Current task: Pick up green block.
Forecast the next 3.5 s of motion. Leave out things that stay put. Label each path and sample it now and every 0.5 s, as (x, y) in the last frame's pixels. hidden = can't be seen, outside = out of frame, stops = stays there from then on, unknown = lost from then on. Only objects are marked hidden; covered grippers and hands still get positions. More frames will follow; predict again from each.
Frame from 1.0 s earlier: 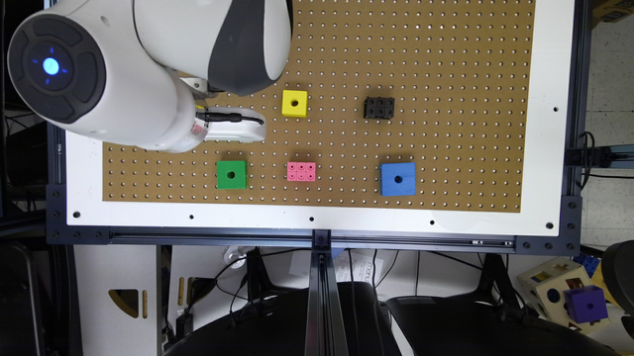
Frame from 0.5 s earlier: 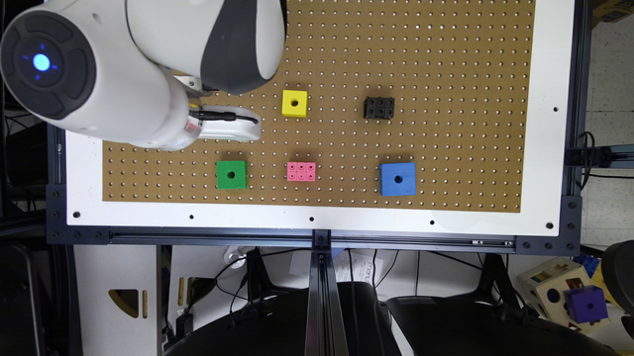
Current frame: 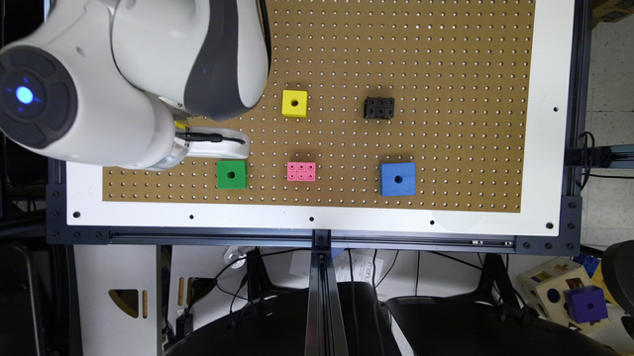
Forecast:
green block: (231, 175) (231, 175) (231, 175) (232, 175) (233, 175) (229, 175) (214, 174) (208, 172)
gripper: (205, 151) (223, 170) (228, 173) (235, 173) (234, 174) (230, 174) (215, 172) (208, 170)

